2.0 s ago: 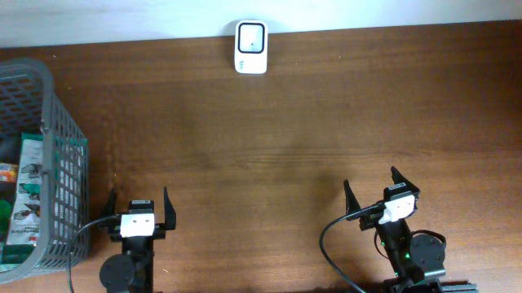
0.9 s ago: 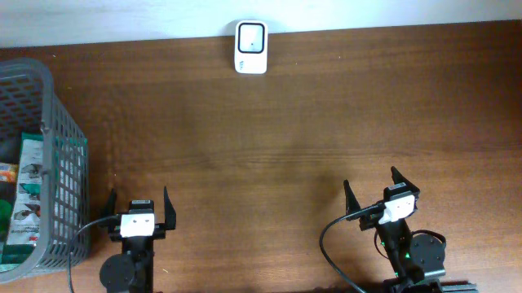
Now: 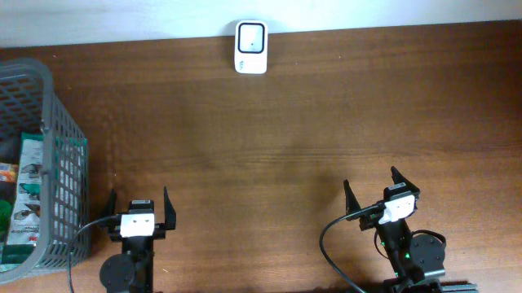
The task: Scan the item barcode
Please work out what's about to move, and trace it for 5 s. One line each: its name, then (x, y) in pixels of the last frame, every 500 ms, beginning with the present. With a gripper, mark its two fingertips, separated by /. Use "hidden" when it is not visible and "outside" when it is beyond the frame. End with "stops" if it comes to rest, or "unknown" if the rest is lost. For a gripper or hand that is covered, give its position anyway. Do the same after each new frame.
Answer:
green and white 3M pouch: (41, 200) (41, 200) (41, 200) (41, 200) (41, 200) (41, 200) (41, 200) (41, 199) (31, 163) (95, 125) (223, 151)
robot's left gripper: (117, 189)/(163, 188) (117, 189)/(163, 188) (116, 189)/(164, 188) (117, 189)/(164, 188) (101, 131)/(152, 133) (60, 72)/(114, 72) outside (22, 179)/(51, 171) outside (128, 78)/(128, 78) (237, 139)/(244, 136)

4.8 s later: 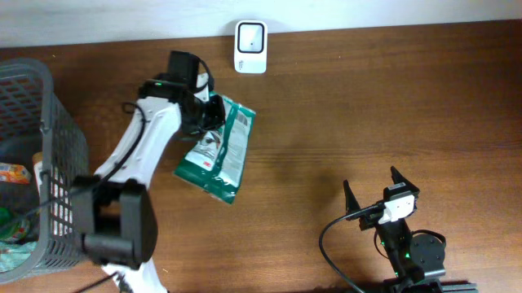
green and white 3M pouch: (215, 147) (236, 155) (252, 162) stops
white tube with gold cap: (54, 194) (54, 194) (54, 194) (54, 194) (42, 185) (68, 140) (182, 128) (214, 155) (209, 155) stops
robot's left gripper: (222, 122)/(223, 122) (224, 143)/(257, 134) outside/(16, 107) (20, 192)/(40, 175) (60, 181)/(62, 180) outside (195, 127)/(198, 127) (206, 144)/(231, 142) outside outside/(10, 169) (16, 169)/(21, 164)

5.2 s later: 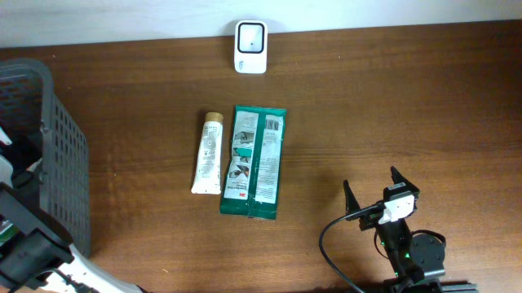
small orange tissue pack: hidden hidden (59, 94) (143, 179) (161, 165) (178, 151) (186, 144) (189, 143) stops
jar with green lid: hidden hidden hidden (10, 225) (10, 225) (10, 225) (10, 225) (10, 225) (10, 225) (17, 209) (5, 121)
robot's left gripper: (16, 164)/(34, 151) (29, 160)/(33, 157) (101, 82)/(105, 82) (182, 133)/(190, 133) (140, 163)/(153, 162) (145, 176)/(145, 176) (177, 103)/(199, 104) outside outside/(4, 201) outside/(22, 202) outside

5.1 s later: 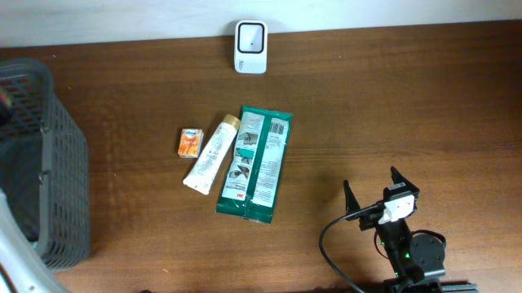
jar with green lid: (2, 103) (203, 97) (306, 150) (310, 154) stops
small mint-green wipes packet: (11, 256) (11, 256) (11, 256) (11, 256) hidden hidden (14, 203) (25, 197) (41, 189) (49, 184) hidden
robot's left gripper: outside (209, 84)/(234, 90) (304, 141)/(325, 156) (221, 54)/(264, 69) outside/(10, 156) (23, 263)/(44, 231) (21, 238)/(21, 238) outside (27, 181)/(55, 163) (42, 174)/(42, 174) (130, 78)/(130, 78)

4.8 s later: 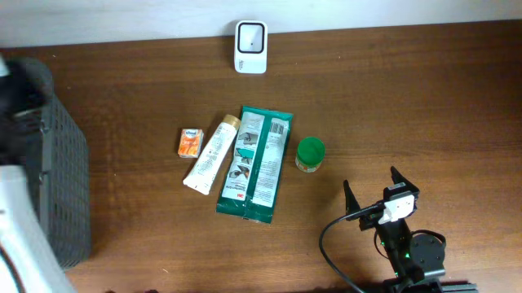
jar with green lid: (310, 154) (310, 154) (310, 154) (310, 154) (310, 154) (310, 155) (311, 157) (309, 139) (299, 101) (285, 97) hidden
robot's left gripper: (7, 77)/(7, 77) (254, 146)/(254, 146) (236, 101)/(275, 105) (141, 73)/(183, 79) stops
robot's right gripper: (347, 182)/(388, 169) (347, 182)/(388, 169) (347, 182)/(388, 169) (339, 179)/(377, 161) (311, 125)/(343, 121) (297, 151)/(326, 144) (299, 153)/(324, 148) (282, 126)/(297, 124) (315, 94)/(315, 100) (279, 76)/(296, 73) (252, 23)/(264, 10)

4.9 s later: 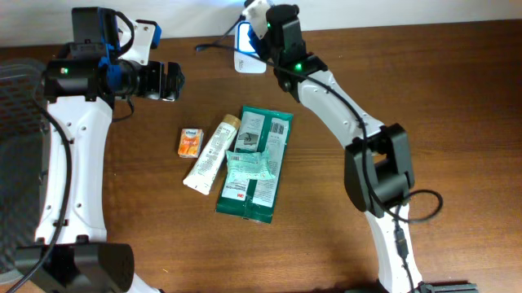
jar with green lid: hidden (256, 16) (306, 42) (365, 107) (375, 121) stops
small mint-green wipes packet: (250, 165) (250, 165) (250, 165) (250, 165) (250, 165) (265, 152) (285, 135) (305, 119) (292, 66) (279, 17) (267, 9)
robot's right gripper: (254, 24)/(267, 12) (248, 32)/(256, 17) (288, 22)/(305, 16) (369, 113)/(386, 114) (333, 87)/(369, 94) (259, 157)/(273, 159) (258, 167)/(258, 167) (319, 111)/(319, 111) (307, 70)/(307, 70) outside (262, 8)/(262, 8)

